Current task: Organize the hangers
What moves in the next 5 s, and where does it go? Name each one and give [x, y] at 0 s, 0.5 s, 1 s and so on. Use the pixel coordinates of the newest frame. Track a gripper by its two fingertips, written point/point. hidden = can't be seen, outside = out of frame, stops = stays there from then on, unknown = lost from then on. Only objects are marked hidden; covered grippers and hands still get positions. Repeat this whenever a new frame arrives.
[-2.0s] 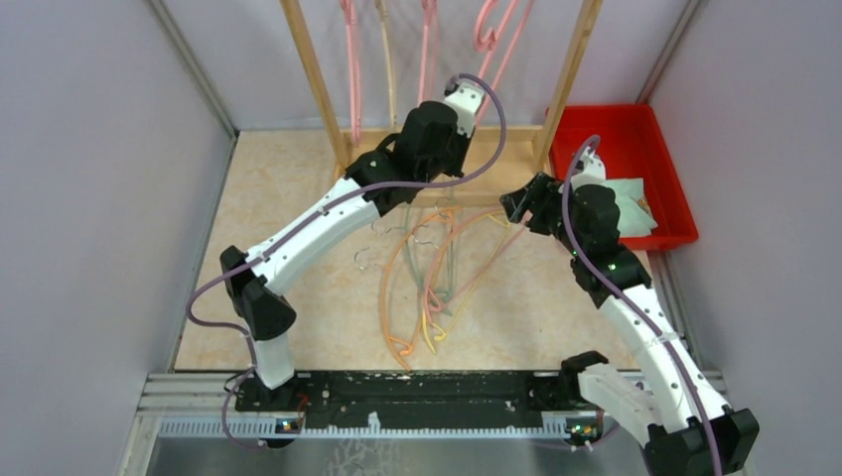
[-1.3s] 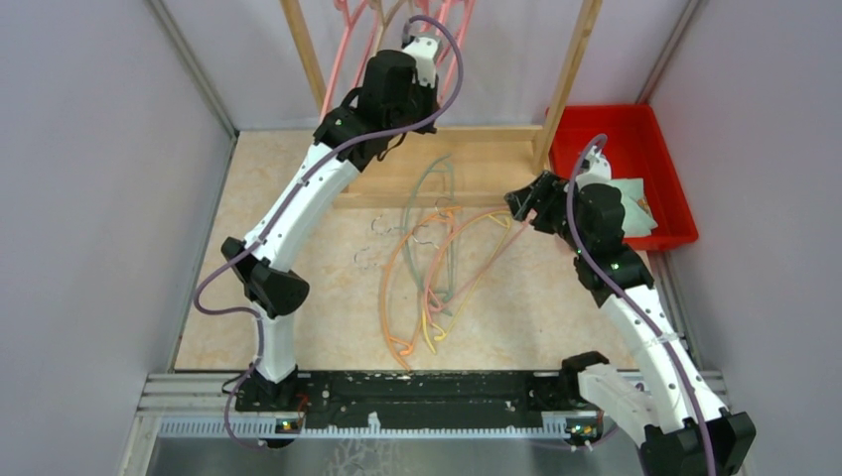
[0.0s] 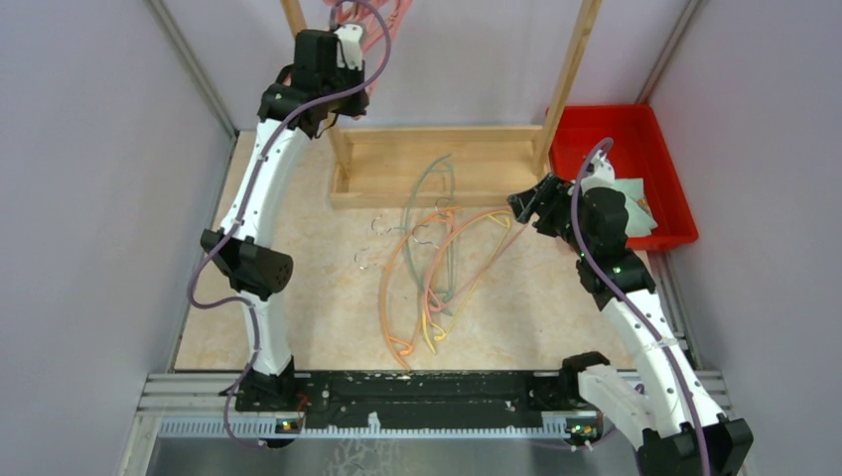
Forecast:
pink plastic hanger: [329, 39] [317, 41] [311, 43] [313, 44] [313, 44] [309, 47] [302, 52] [299, 55] [303, 57] stops
beige plastic hanger: [341, 38] [327, 41] [320, 43] [322, 45] [320, 46] [317, 49] [312, 54] stops
pink plastic hanger: [351, 37] [335, 40] [327, 43] [331, 45] [327, 47] [324, 50] [321, 54] stops
pink plastic hanger: [371, 32] [348, 38] [336, 43] [341, 45] [335, 48] [331, 51] [329, 54] stops
robot's left gripper: [363, 100]/[364, 100] [322, 105]/[323, 105] [313, 112]/[317, 112] [288, 110]/[314, 110] [259, 99]/[298, 99] [254, 108]/[294, 112] [314, 150]/[341, 161] [372, 212]/[394, 223] [388, 221]/[409, 231] [388, 224]/[409, 234] [388, 230]/[408, 239]
robot's right gripper: [511, 196]/[536, 205] [510, 197]/[534, 205] [510, 199]/[533, 208] [509, 200]/[533, 209] [507, 203]/[533, 214] [505, 205]/[531, 214] [498, 214]/[522, 223] [472, 218]/[488, 225] [457, 203]/[468, 208] [464, 197]/[477, 203] [460, 217]/[472, 223]

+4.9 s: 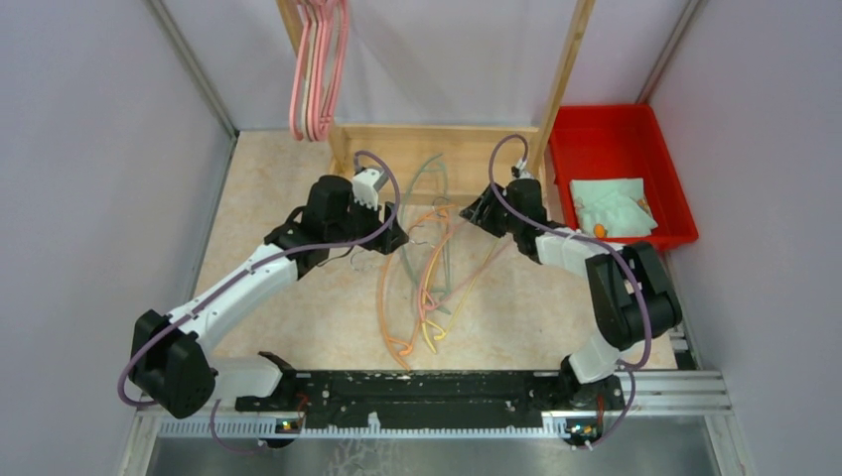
pink hanger with metal hook: [462, 251] [464, 252] [471, 256] [477, 261] [482, 266] [482, 266] [482, 265] [484, 259] [494, 227] [489, 200] [483, 176]
yellow hanger with metal hook: [457, 272] [458, 274] [465, 281] [473, 285] [480, 289] stops
robot's left gripper: [388, 229]/[408, 238] [388, 233]/[408, 241] [393, 236]/[412, 245] [398, 239]/[417, 249] [402, 241]/[420, 252] [403, 241]/[421, 252] [404, 242]/[422, 253] [405, 247]/[422, 258] [422, 253]/[435, 268] [447, 256]/[458, 275] [451, 259]/[462, 276]
robot's right gripper: [461, 213]/[473, 219] [457, 220]/[464, 224] [465, 215]/[467, 217] [464, 222]/[468, 225] [457, 224]/[465, 230] [467, 220]/[476, 225] [469, 225]/[479, 231] [475, 223]/[475, 223] [487, 184]/[488, 184] [490, 167]/[490, 168] [489, 148]/[489, 149]

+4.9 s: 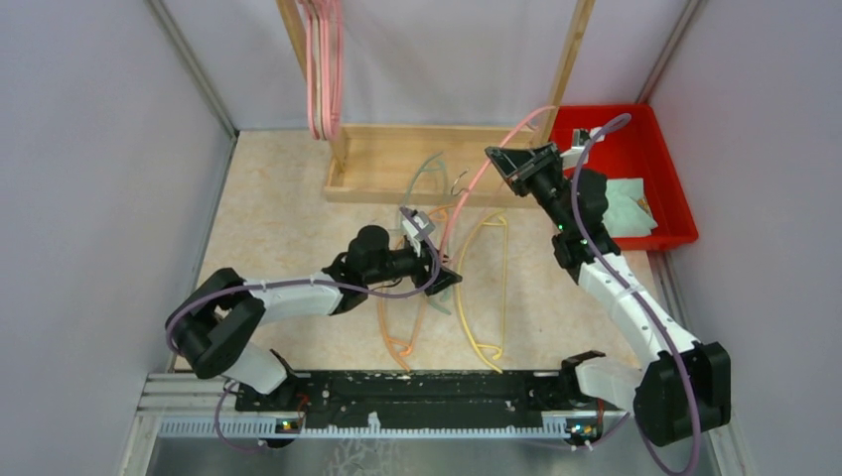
pink plastic hanger: [313, 58] [313, 58] [313, 58] [312, 58] [312, 58] [312, 58] [305, 57] [297, 54] stops
pink hanger with metal hook: [483, 179] [483, 161] [474, 129] [458, 88] [442, 47] [428, 27] [390, 28] [375, 41] [375, 48] stops
robot's left gripper: [449, 260]/[462, 278] [461, 256]/[462, 258] [433, 212]/[436, 213] [430, 154]/[433, 156] [426, 125]/[428, 126] [409, 116]/[412, 117] [376, 118]/[378, 119] [358, 121]/[384, 125] [345, 148]/[376, 154] [338, 157]/[371, 165] [333, 170]/[366, 178]
robot's right gripper: [488, 149]/[489, 149] [500, 143]/[501, 144] [509, 170]/[522, 181] [519, 181]/[537, 192] [519, 179]/[538, 191] [519, 178]/[539, 191] [518, 182]/[538, 194] [508, 191]/[532, 205] [496, 239]/[515, 251] [476, 242]/[492, 251] [459, 238]/[465, 242]

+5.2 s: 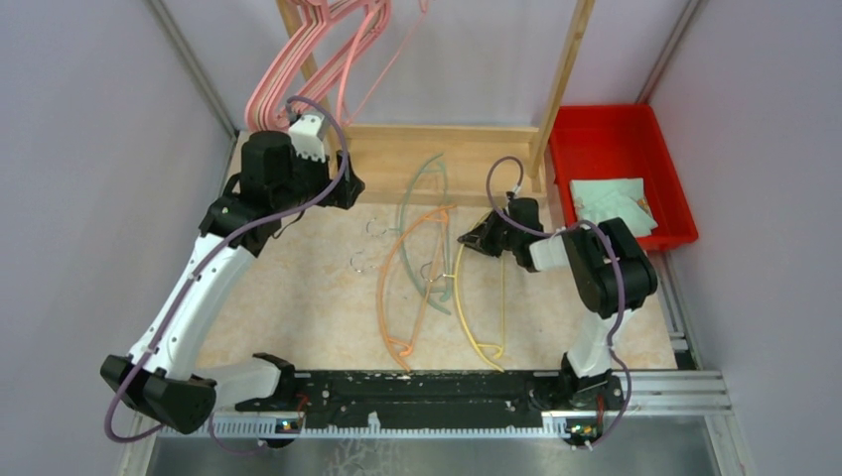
yellow hanger with metal hook: [480, 287] [478, 249] [475, 204] [476, 178] [486, 171] [464, 112] [477, 66] [467, 112] [473, 46] [456, 32] [443, 23]
robot's left gripper: [331, 177]/[364, 185] [371, 210]/[392, 226] [421, 246]/[437, 266] [435, 254]/[452, 272] [451, 260]/[452, 261] [421, 214]/[424, 216] [424, 158]/[427, 159] [402, 204]/[405, 206] [415, 147]/[417, 149] [414, 130]/[417, 131] [416, 117]/[419, 118]
robot's right gripper: [461, 241]/[461, 241] [469, 195]/[470, 196] [469, 162]/[469, 162] [478, 134]/[479, 134] [487, 133]/[487, 133] [494, 163]/[501, 174] [515, 184]/[528, 196] stops

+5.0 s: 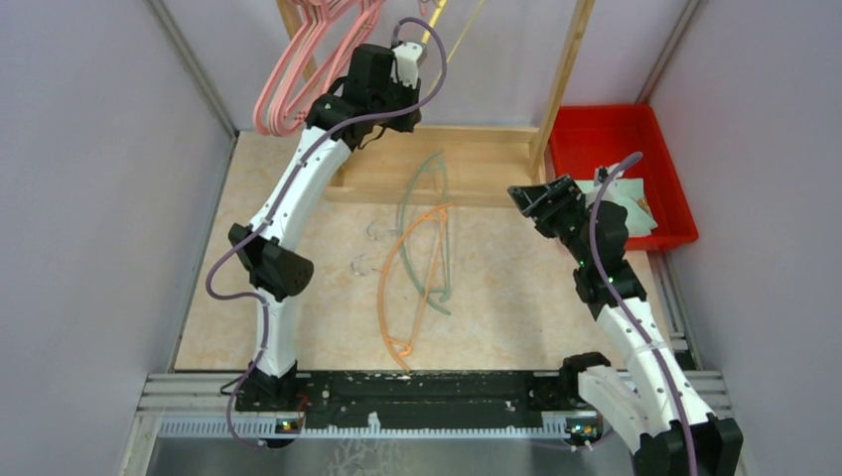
pink hanger with metal hook: [371, 51] [367, 50] [361, 50] [354, 52] [357, 53] [358, 54] [354, 55] [358, 55] [355, 55] [359, 58] [367, 59]
yellow hanger with metal hook: [442, 22] [430, 22] [422, 22] [411, 36] [401, 46] [399, 49] [397, 55] stops
orange hanger with metal hook: [409, 283] [409, 283] [409, 283] [409, 283] [409, 283] [409, 283] [409, 283] [411, 277] [425, 241] [444, 212] [459, 185]
robot's left gripper: [416, 116]/[419, 117] [416, 106]/[418, 107] [405, 105]/[416, 107] [362, 96]/[399, 105] [346, 138]/[383, 149] [372, 193]/[404, 207] [377, 237]/[406, 251] [380, 242]/[409, 255] [387, 245]/[414, 258] [393, 253]/[418, 268] [411, 252]/[432, 266]
robot's right gripper: [512, 187]/[525, 200] [512, 188]/[525, 201] [512, 190]/[524, 203] [508, 195]/[523, 210] [498, 211]/[514, 224] [456, 235]/[469, 241] [435, 236]/[445, 241] [427, 244]/[428, 244] [440, 205]/[440, 205] [459, 175]/[459, 175] [472, 148]/[472, 148]

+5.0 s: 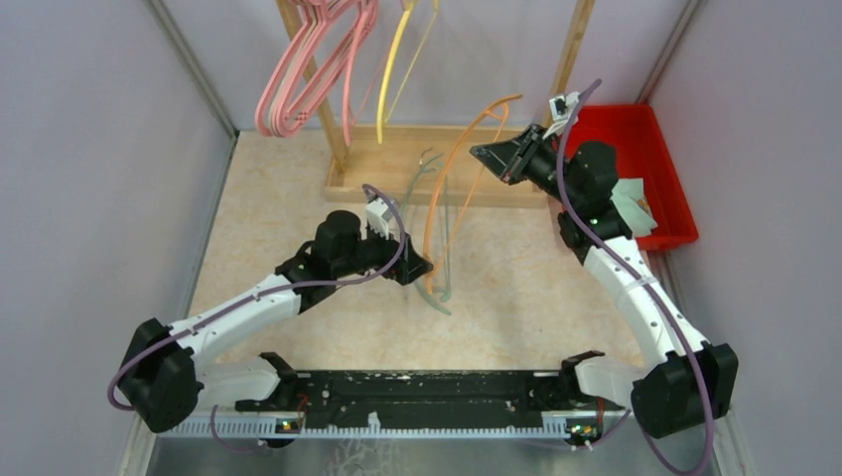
yellow hanger with metal hook: [403, 57] [404, 57] [405, 57] [407, 57] [407, 57] [409, 57] [411, 57] [413, 57] [416, 57] stops
orange hanger with metal hook: [459, 185] [470, 183] [477, 175] [481, 179] [483, 182] [478, 191] [477, 189] [498, 182] [522, 191] [546, 200] [560, 206]
robot's left gripper: [411, 252]/[433, 266] [435, 251]/[447, 267] [443, 256]/[447, 274] [448, 258]/[449, 275] [450, 257]/[451, 273] [464, 268]/[463, 274] [457, 268]/[457, 268] [441, 247]/[441, 247] [433, 231]/[433, 232] [445, 210]/[445, 210] [456, 193]/[456, 193]
robot's right gripper: [472, 148]/[472, 148] [482, 143]/[482, 143] [489, 132]/[489, 132] [491, 139]/[491, 138] [492, 146]/[492, 145] [488, 149]/[488, 148] [484, 146]/[487, 142] [513, 155]/[543, 155] [539, 171]/[569, 181] [554, 176]/[584, 181] [547, 200]/[566, 188]

